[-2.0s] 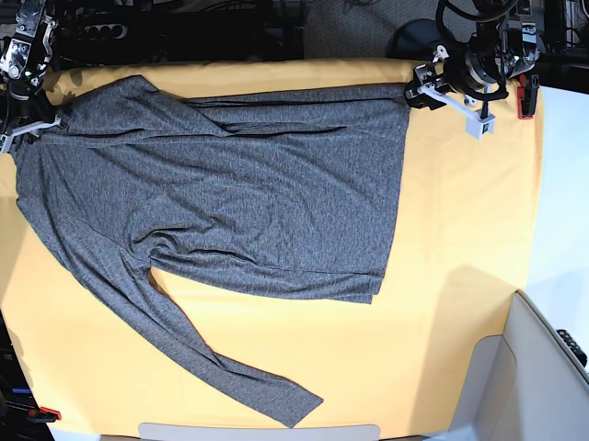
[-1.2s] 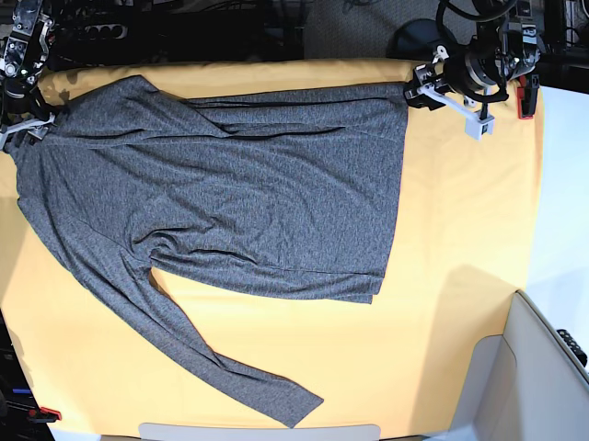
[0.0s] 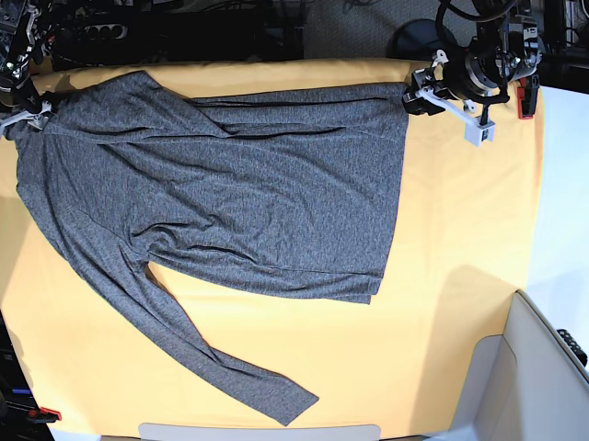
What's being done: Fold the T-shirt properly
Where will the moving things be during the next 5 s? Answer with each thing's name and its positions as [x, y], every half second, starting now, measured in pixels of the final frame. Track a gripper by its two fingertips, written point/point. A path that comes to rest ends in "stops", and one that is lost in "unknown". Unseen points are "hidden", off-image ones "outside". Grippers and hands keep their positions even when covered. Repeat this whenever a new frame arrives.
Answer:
robot's left gripper: [381, 87]/[364, 89] [381, 87]/[364, 89] [381, 92]/[364, 94] [381, 93]/[364, 95] [381, 98]/[364, 101] stops
robot's right gripper: [45, 136]/[15, 122] [59, 144]/[21, 126] [72, 151]/[27, 137] [91, 134]/[45, 131] [176, 102]/[136, 117] [162, 96]/[138, 104] [161, 102]/[123, 96] [179, 117]/[153, 98] [155, 107]/[138, 83] [155, 101]/[138, 77] [158, 99]/[143, 73]

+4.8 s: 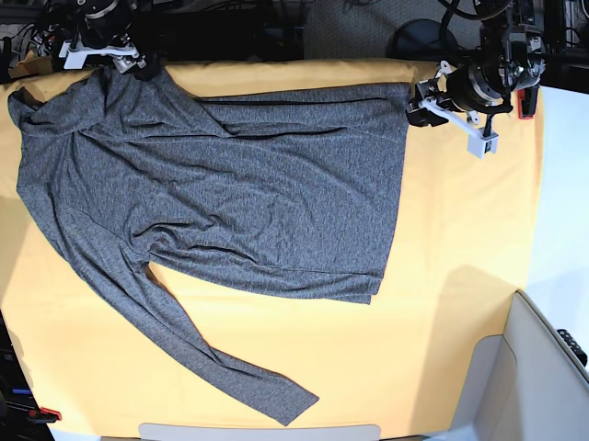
robot's right gripper: [156, 96]/[140, 71] [159, 100]/[143, 75] [163, 102]/[148, 79] [160, 98]/[149, 82] [123, 91]/[121, 88] [136, 148]/[134, 144] [140, 169]/[137, 166] [117, 122]/[112, 110] [115, 89]/[110, 73] [118, 106]/[113, 89] [123, 105]/[121, 97]

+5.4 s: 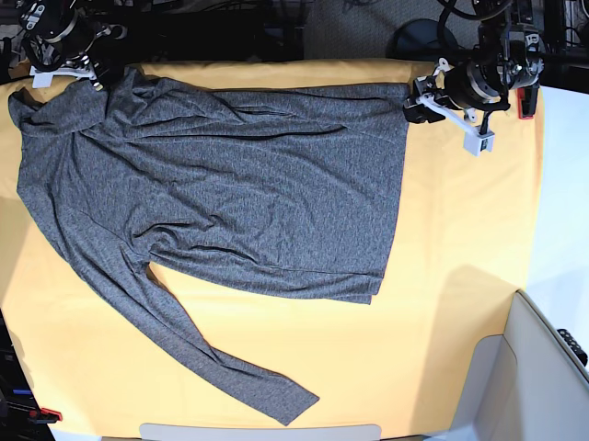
robot's left gripper: [382, 96]/[365, 97] [383, 93]/[366, 95] [383, 95]/[366, 96] [372, 86]/[355, 86] [375, 89]/[358, 89] [380, 91]/[363, 91] [385, 92]/[367, 92] [384, 91]/[367, 91] [384, 90]/[366, 91] stops
robot's right gripper: [121, 106]/[118, 100] [124, 112]/[121, 106] [119, 162]/[117, 157] [124, 190]/[121, 186] [78, 197]/[66, 182] [36, 169]/[24, 153] [45, 102]/[44, 81] [29, 146]/[29, 126] [40, 134]/[45, 114] [35, 146]/[40, 125] [30, 146]/[34, 127]

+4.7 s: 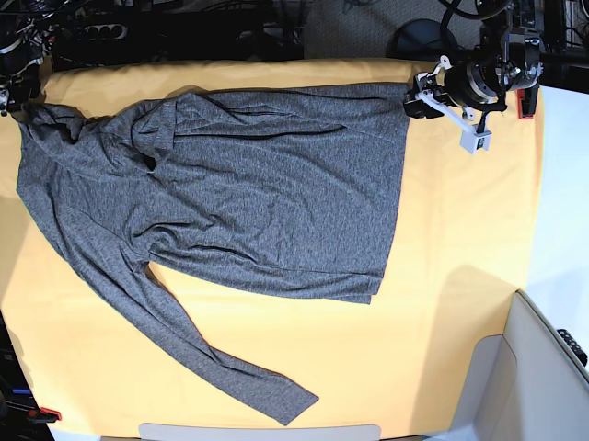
robot's left gripper: [384, 90]/[366, 90] [380, 87]/[364, 88] [373, 90]/[355, 91] [354, 82]/[347, 82] [355, 87]/[348, 87] [367, 87]/[361, 88] [370, 81]/[366, 81] [373, 76]/[369, 76] stops
robot's right gripper: [30, 144]/[35, 123] [27, 145]/[29, 132] [28, 144]/[30, 131] [29, 146]/[30, 133] [29, 153]/[29, 149] [3, 158]/[3, 154] [2, 149]/[1, 145] [1, 141]/[1, 137] outside [39, 150]/[38, 133] [27, 147]/[28, 130]

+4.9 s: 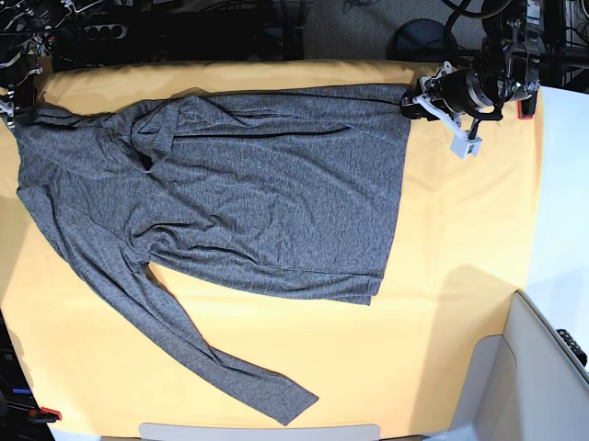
robot's left gripper: [372, 75]/[368, 75] [372, 75]/[368, 75] [372, 75]/[369, 75] [375, 74]/[372, 74] [376, 74]/[367, 75] [402, 87]/[390, 88] [439, 178]/[426, 180] [437, 266]/[428, 277] [433, 272]/[428, 286] [385, 277]/[375, 288] [373, 261]/[361, 268]
robot's right gripper: [33, 145]/[34, 128] [8, 148]/[8, 131] [17, 164]/[17, 162] [6, 148]/[5, 146] [16, 152]/[12, 137] [13, 127]/[7, 112] outside [65, 325]/[49, 317] [66, 313]/[50, 307] [77, 290]/[61, 287] [78, 284]/[61, 281]

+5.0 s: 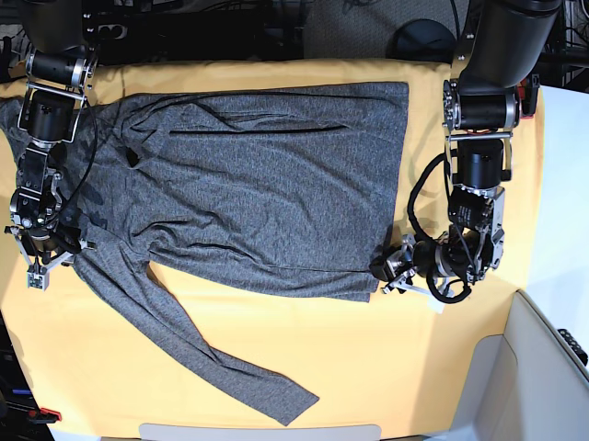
robot's left gripper: [373, 261]/[361, 268] [391, 261]/[379, 268] [372, 265]/[360, 271] [357, 266]/[345, 271] [349, 270]/[340, 273] [348, 265]/[347, 266] [348, 262]/[346, 263] stops
robot's right gripper: [78, 284]/[61, 281] [88, 284]/[71, 281] [93, 284]/[76, 281] [95, 282]/[79, 279] [98, 281]/[82, 278] [98, 281]/[82, 278] [79, 287]/[60, 283] [90, 277]/[63, 273] [75, 277]/[50, 268] [88, 279]/[68, 272] [83, 272]/[81, 272]

